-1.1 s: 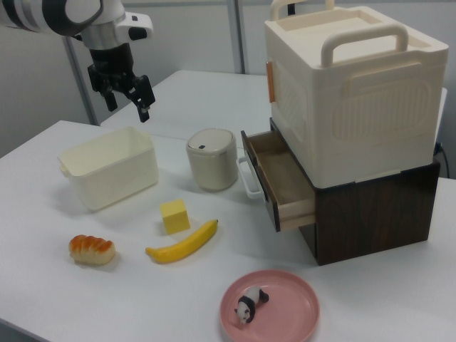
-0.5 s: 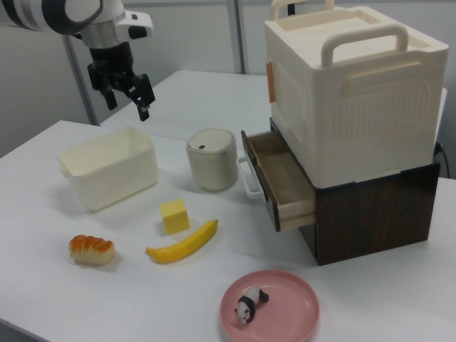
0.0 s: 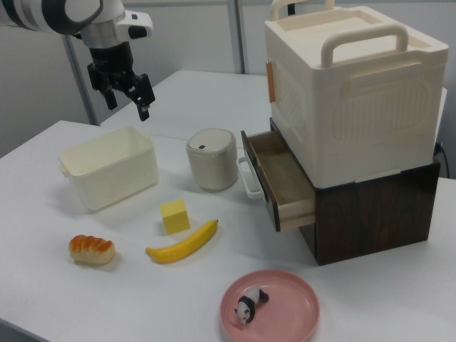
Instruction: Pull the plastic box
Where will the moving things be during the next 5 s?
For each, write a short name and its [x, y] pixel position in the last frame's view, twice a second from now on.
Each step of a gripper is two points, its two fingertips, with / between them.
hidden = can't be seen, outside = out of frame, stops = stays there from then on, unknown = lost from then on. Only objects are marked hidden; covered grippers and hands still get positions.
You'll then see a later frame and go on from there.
gripper: [145, 119]/[116, 109] [145, 119]/[116, 109] [145, 119]/[116, 109] [147, 117]/[118, 107] [148, 113]/[110, 115] [133, 117]/[96, 127] [119, 121]/[86, 132] [115, 131]/[85, 143] [117, 143]/[89, 157] [121, 156]/[94, 170] [129, 158]/[101, 171]

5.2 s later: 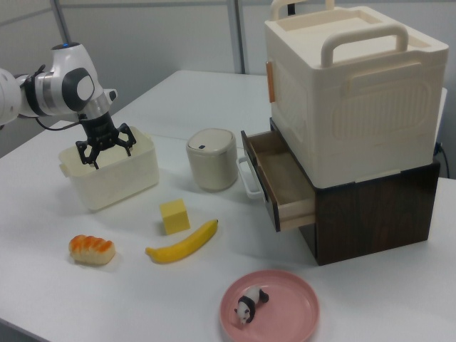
cream plastic box: [111, 168] [114, 171] [117, 174] [119, 176] [121, 178] [123, 180] stops
gripper: [130, 160]/[101, 172] [129, 162]/[100, 175] [132, 163]/[102, 175] [138, 170]/[107, 182] [145, 177]/[114, 189] [145, 172]/[115, 184] [141, 146]/[109, 155] [141, 137]/[110, 136] [151, 126]/[127, 117] [157, 128]/[133, 117] [149, 129]/[125, 119]

